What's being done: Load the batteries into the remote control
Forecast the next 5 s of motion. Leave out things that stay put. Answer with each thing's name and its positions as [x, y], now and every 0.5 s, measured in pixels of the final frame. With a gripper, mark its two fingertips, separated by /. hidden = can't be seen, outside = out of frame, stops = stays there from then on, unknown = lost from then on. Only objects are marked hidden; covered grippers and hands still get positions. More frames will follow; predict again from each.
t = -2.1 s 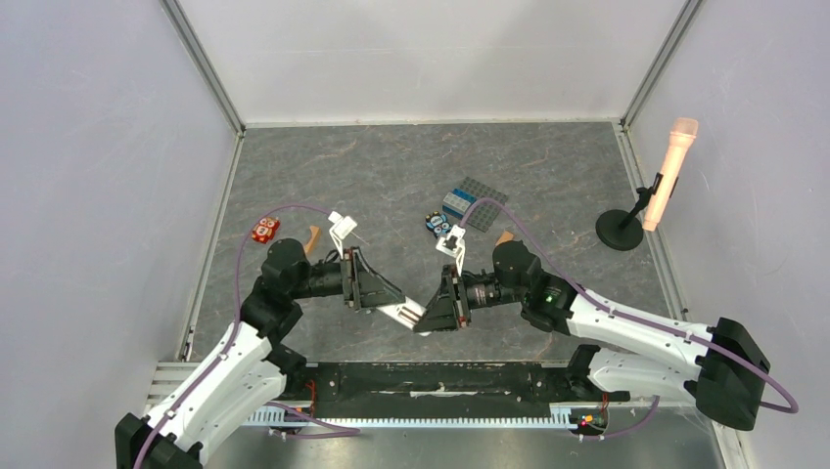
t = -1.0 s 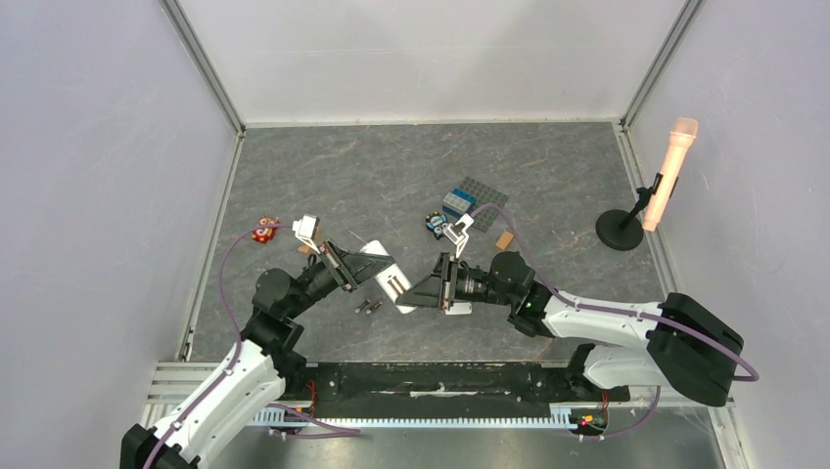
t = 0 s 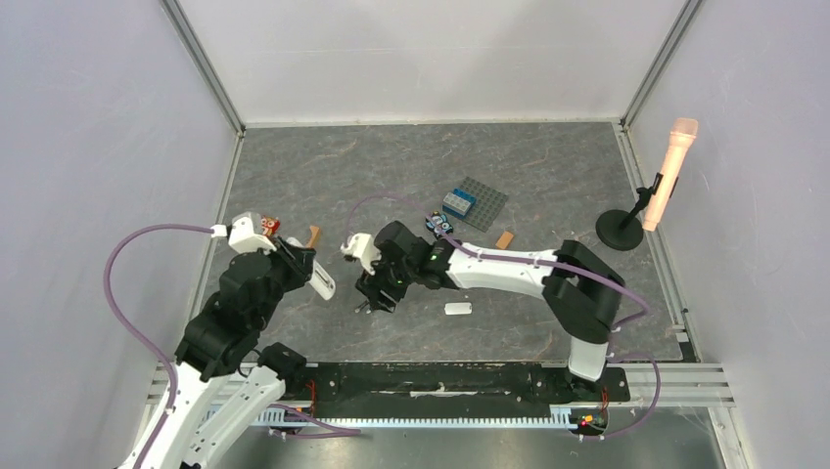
white remote control: [311, 268] [297, 275] [283, 280] [279, 283] [283, 283] [329, 278] [383, 263] [385, 265] [385, 271] stops
small dark battery: hidden hidden hidden hidden hidden hidden [414, 274] [407, 269] [397, 274] [391, 278] [390, 280]
robot's left gripper: [304, 252]/[311, 249] [291, 263]/[298, 259] [267, 267]/[273, 263] [266, 268]/[272, 264] [267, 269]/[273, 265] [326, 263]/[332, 261] [386, 243]/[388, 244] [384, 245]/[386, 243] [383, 253]/[385, 251] stops
robot's right gripper: [373, 306]/[381, 285] [380, 322]/[381, 300] [374, 316]/[375, 293] [371, 312]/[371, 300] [375, 309]/[375, 307] [417, 298]/[418, 297] [413, 272]/[413, 270] [406, 266]/[406, 264] [395, 275]/[396, 273] stops

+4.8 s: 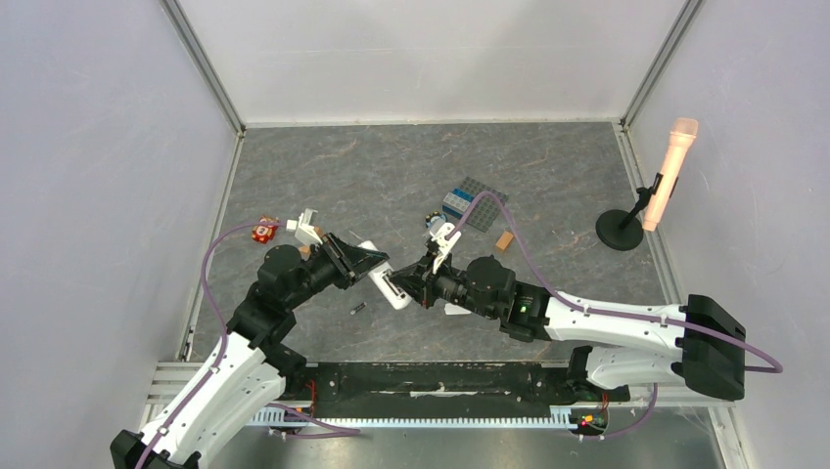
robot's right gripper: [392, 274]/[393, 273] [392, 279]/[393, 277] [391, 283]/[395, 277] [395, 280]/[399, 275] [395, 287]/[415, 267] [399, 284]/[419, 284] [393, 273]/[402, 291] [391, 269]/[396, 287] stops

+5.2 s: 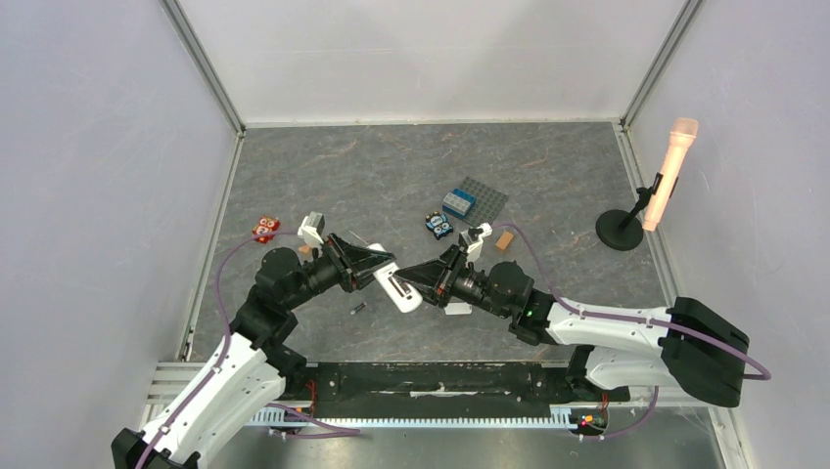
white remote control: [396, 277] [366, 273] [333, 268] [293, 271] [286, 273] [288, 275] [315, 275] [347, 276] [373, 274] [370, 263] [358, 259]
small dark battery: [405, 286] [377, 280] [344, 273] [307, 277] [301, 280] [302, 281] [327, 284] [358, 287] [382, 287] [380, 273] [369, 269]
small dark battery: [358, 308] [358, 308] [358, 308] [358, 308] hidden hidden hidden hidden hidden [468, 290] [468, 290]
robot's left gripper: [392, 258]/[392, 254] [386, 259]/[387, 255] [327, 251]/[332, 247] [284, 254]/[290, 250] [277, 256]/[283, 252] [279, 258]/[285, 254] [288, 260]/[295, 256] [365, 264]/[370, 265] [378, 254]/[382, 256] [371, 244]/[375, 245] [349, 243]/[355, 241]
robot's right gripper: [396, 275]/[396, 279] [402, 265]/[406, 280] [405, 266]/[421, 264] [366, 313]/[379, 293] [359, 318]/[369, 295] [356, 310]/[361, 293] [374, 292]/[375, 291] [448, 279]/[449, 279] [469, 280]/[472, 282] [469, 266]/[478, 269] [468, 283]/[475, 267]

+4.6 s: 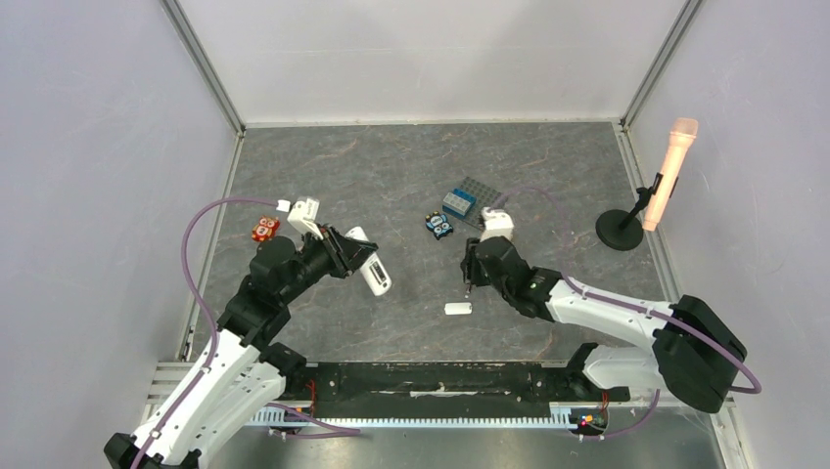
white remote control: [370, 260] [355, 258] [346, 257] [346, 257] [346, 257] [346, 257] [346, 257] [348, 257] [363, 260] [397, 265] [414, 265]
small dark battery: [380, 272] [366, 268] [357, 266] [357, 266] [357, 266] [357, 266] [357, 266] [359, 267] [374, 271] [406, 275] [422, 274]
small dark battery: [468, 290] [468, 290] [468, 290] hidden hidden hidden hidden hidden hidden [429, 275] [425, 276]
robot's left gripper: [369, 243]/[374, 243] [346, 241]/[352, 240] [344, 241]/[350, 240] [342, 240]/[348, 239] [342, 240]/[348, 238] [342, 240]/[348, 239] [341, 240]/[347, 239] [341, 240]/[347, 238] [364, 245]/[369, 245] [398, 248]/[400, 248] [418, 247]/[420, 247]
robot's right gripper: [463, 264]/[475, 263] [470, 282]/[474, 265] [475, 291]/[471, 275] [470, 294]/[467, 283] [470, 291]/[469, 284] [469, 287]/[467, 269] [475, 286]/[473, 272] [475, 283]/[475, 282] [442, 252]/[442, 252] [434, 259]/[435, 259] [432, 279]/[432, 279]

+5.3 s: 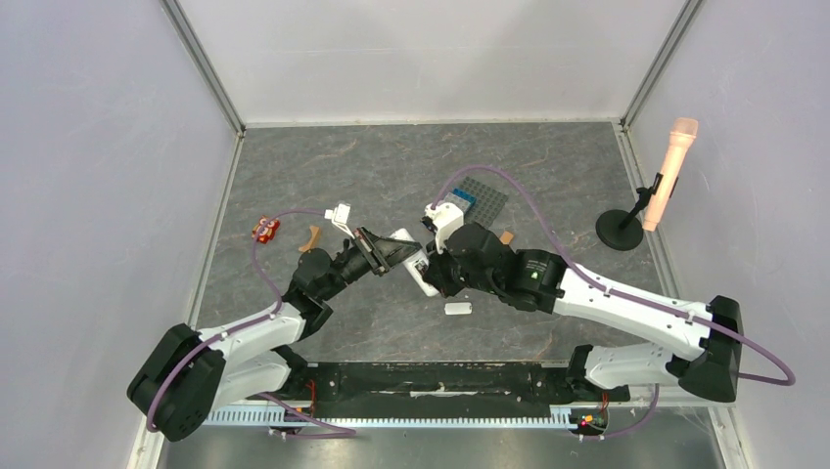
white remote control: [416, 263] [415, 263] [414, 263] [414, 262] [414, 254] [411, 246] stops
small dark battery: [424, 272] [423, 271] [421, 271] [421, 269] [424, 261] [422, 253] stops
small dark battery: [421, 273] [420, 272] [419, 272] [419, 270] [420, 263] [418, 256] stops
robot's left gripper: [418, 244]/[419, 243] [416, 244]/[417, 242] [416, 245]/[417, 243] [415, 244]/[416, 242] [412, 236]/[411, 233] [410, 227]/[408, 225] stops
robot's right gripper: [426, 275]/[426, 274] [425, 271]/[426, 270] [425, 274]/[429, 271] [418, 273]/[430, 265] [431, 276]/[455, 268] [435, 255]/[448, 254] [429, 258]/[440, 257] [427, 257]/[443, 256] [429, 258]/[442, 257] stops

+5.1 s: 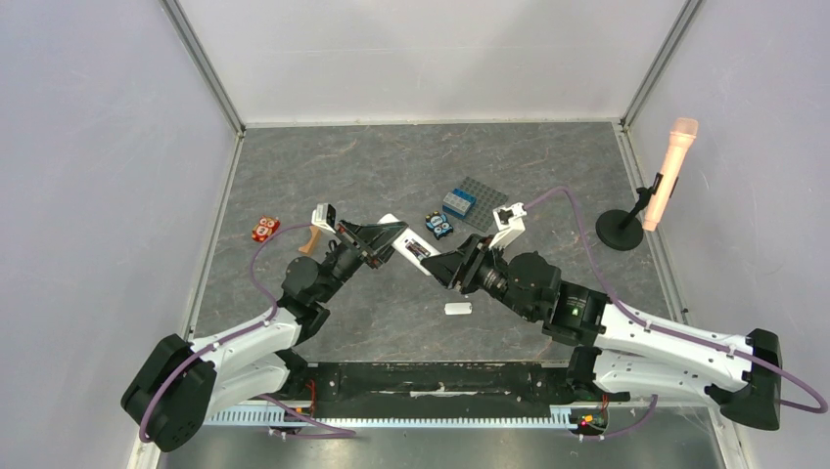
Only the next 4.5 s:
white remote control: [410, 245] [406, 244] [406, 247] [405, 250] [404, 253] [405, 253] [403, 261] [393, 273] [381, 280] [362, 274]
small dark battery: [420, 250] [416, 250] [416, 252] [415, 255] [414, 258] [415, 259] [414, 268] [404, 282] [392, 288] [374, 280]
small dark battery: [416, 253] [412, 253] [412, 255] [411, 258] [410, 261] [411, 262] [410, 272] [400, 284] [389, 290] [371, 283]
robot's left gripper: [408, 226]/[406, 223] [404, 225]/[402, 222] [404, 228]/[402, 225] [401, 233]/[400, 230] [402, 235]/[401, 232] [403, 235]/[402, 232] [401, 242]/[401, 240] [392, 254]/[394, 253] [382, 264]/[384, 262] [355, 256]/[360, 253]
robot's right gripper: [423, 258]/[435, 258] [422, 257]/[430, 257] [422, 261]/[432, 262] [422, 264]/[436, 266] [417, 263]/[431, 265] [418, 260]/[425, 261] [427, 251]/[442, 252] [443, 279]/[466, 265] [461, 318]/[473, 291] [466, 324]/[470, 298]

